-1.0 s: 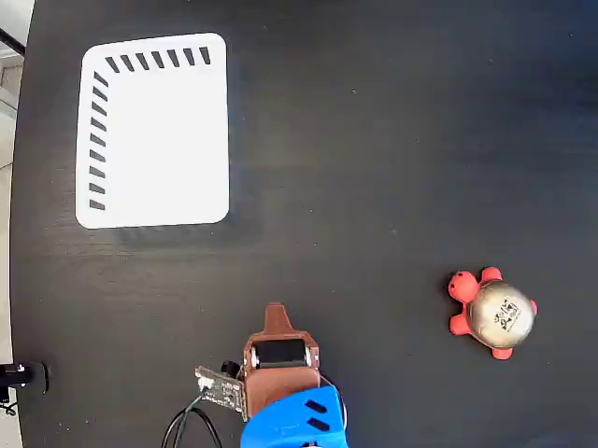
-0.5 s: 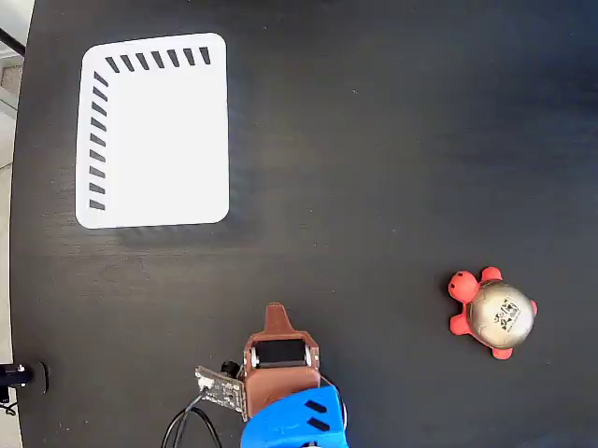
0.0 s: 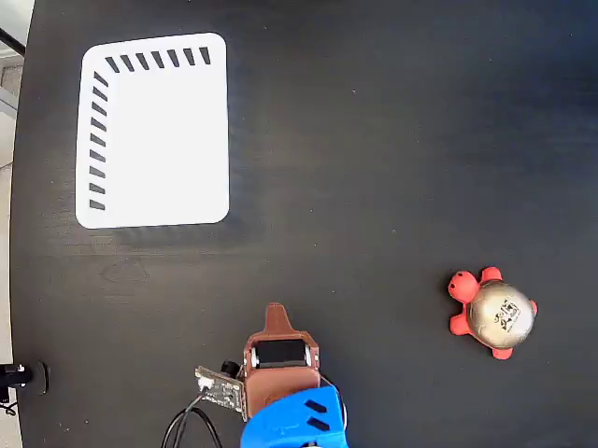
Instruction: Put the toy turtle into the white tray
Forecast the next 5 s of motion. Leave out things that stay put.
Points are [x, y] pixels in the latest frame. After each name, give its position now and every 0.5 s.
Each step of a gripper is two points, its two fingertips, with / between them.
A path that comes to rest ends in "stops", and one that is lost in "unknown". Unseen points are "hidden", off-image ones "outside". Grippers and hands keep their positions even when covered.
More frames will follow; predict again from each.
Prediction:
brown gripper on blue arm: [276, 304]/[276, 312] [278, 302]/[278, 309] [326, 273]/[325, 282] [455, 316]/[452, 325] [519, 343]/[508, 368] [541, 307]/[514, 372] [547, 279]/[508, 368] [538, 282]/[499, 362] [524, 290]/[489, 355] [519, 293]/[487, 353] [514, 296]/[485, 352]

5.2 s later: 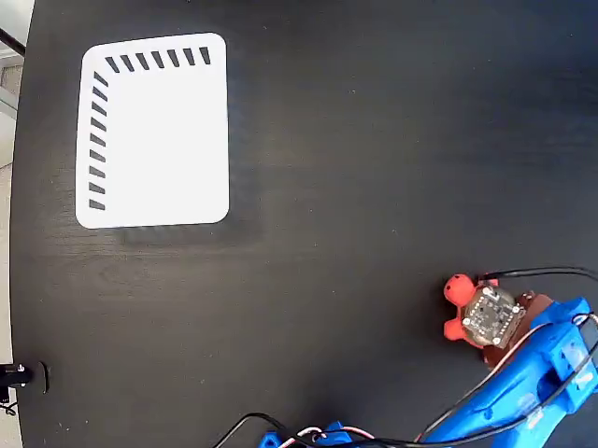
red toy turtle with gold shell: [490, 318] [468, 255] [339, 148] [173, 118] [135, 129] [142, 128] [150, 125] [165, 117] stops
brown gripper on blue arm: [512, 297]/[484, 351] [489, 231]/[464, 289] [353, 114]/[343, 185] [184, 75]/[189, 152] [138, 92]/[153, 162] [145, 85]/[157, 160] [152, 78]/[161, 158] [149, 79]/[159, 159] [135, 100]/[150, 159] [188, 137]/[192, 162] [260, 214]/[261, 227]

